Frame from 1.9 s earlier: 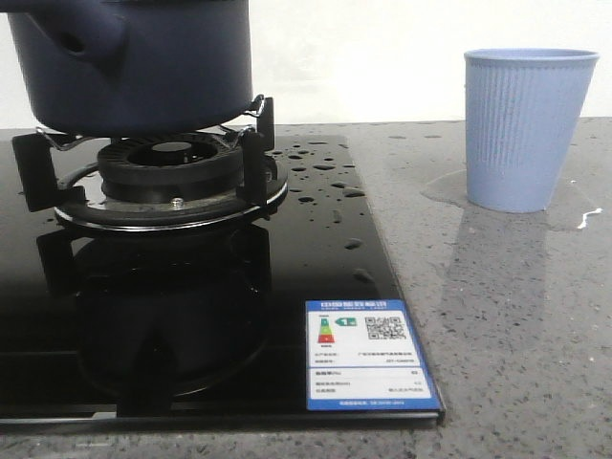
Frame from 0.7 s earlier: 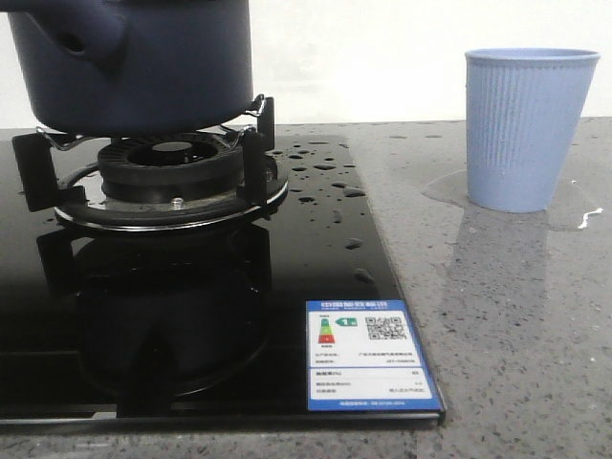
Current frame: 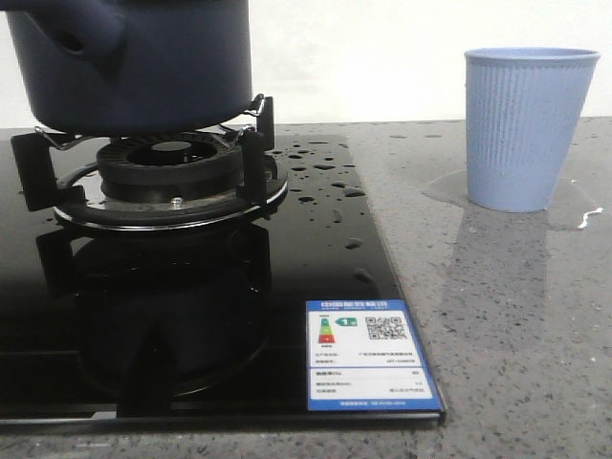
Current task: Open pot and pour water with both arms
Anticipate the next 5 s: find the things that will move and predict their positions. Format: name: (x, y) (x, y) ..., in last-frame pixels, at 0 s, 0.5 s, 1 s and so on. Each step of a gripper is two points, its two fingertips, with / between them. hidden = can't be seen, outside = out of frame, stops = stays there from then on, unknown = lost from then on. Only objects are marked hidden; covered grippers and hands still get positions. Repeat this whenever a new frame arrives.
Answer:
black robot gripper: outside outside outside outside outside outside outside outside outside (585, 6)/(608, 2) (538, 18)/(570, 21)

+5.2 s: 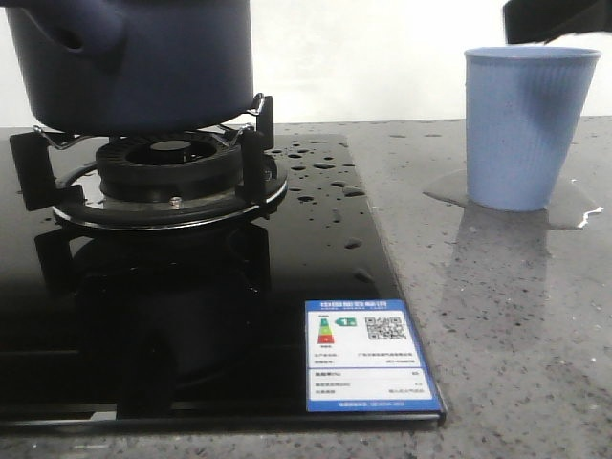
light blue ribbed cup: (524, 128) (524, 128) (524, 127) (524, 123) (517, 99) (497, 10) hidden hidden hidden hidden hidden
black robot gripper: (507, 27)/(545, 34) (488, 93)/(521, 88) (479, 87)/(508, 84) (461, 97)/(492, 90) (459, 112)/(490, 100) outside outside outside outside outside outside

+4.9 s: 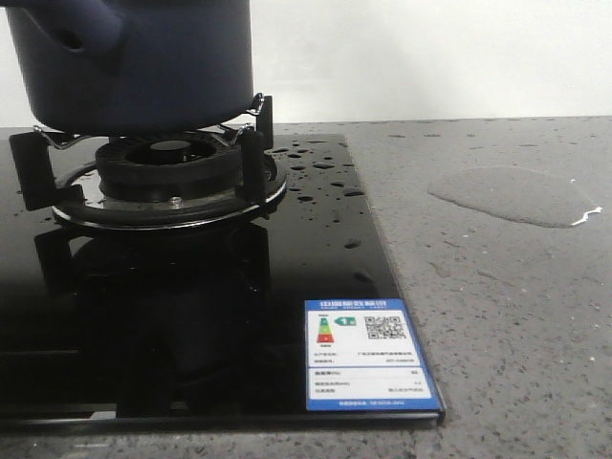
light blue ribbed cup: hidden hidden (543, 5) (538, 75) (531, 125) (530, 133) stops
black robot gripper: outside outside outside (479, 92)/(507, 86) (467, 95)/(497, 90) outside outside outside outside outside outside

